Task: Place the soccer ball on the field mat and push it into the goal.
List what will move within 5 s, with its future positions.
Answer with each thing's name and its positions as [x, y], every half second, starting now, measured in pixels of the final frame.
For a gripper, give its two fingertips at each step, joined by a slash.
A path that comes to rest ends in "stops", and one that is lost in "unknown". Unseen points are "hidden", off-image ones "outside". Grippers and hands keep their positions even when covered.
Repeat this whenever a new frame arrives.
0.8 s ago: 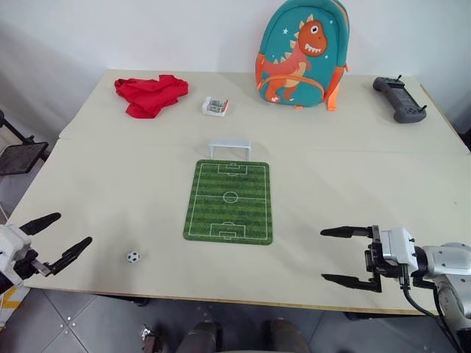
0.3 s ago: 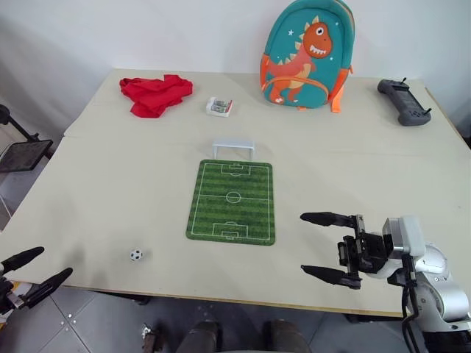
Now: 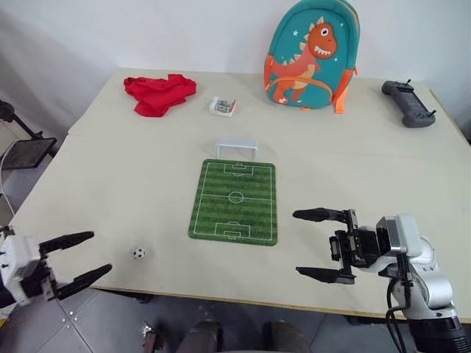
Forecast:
small soccer ball: [138, 253] [131, 259] [137, 248] [214, 227] [228, 226] [226, 232] [225, 234] [225, 234] [226, 217] [226, 188] [227, 162]
left gripper: [94, 233]/[112, 266] [134, 240]/[147, 266] [142, 242]/[148, 252] [219, 221]/[222, 233] [234, 220]/[236, 232] [235, 215]/[239, 237] [221, 224]/[224, 246] [222, 247]/[224, 259] [229, 236]/[230, 242] [228, 201]/[230, 206] [208, 183]/[210, 187]
right gripper: [292, 214]/[295, 268] [292, 215]/[294, 266] [294, 215]/[294, 265] [316, 200]/[312, 243] [319, 199]/[312, 241] [317, 199]/[310, 241] [315, 202]/[308, 243] [318, 209]/[311, 249] [325, 204]/[313, 240] [331, 191]/[312, 222] [333, 185]/[310, 212]

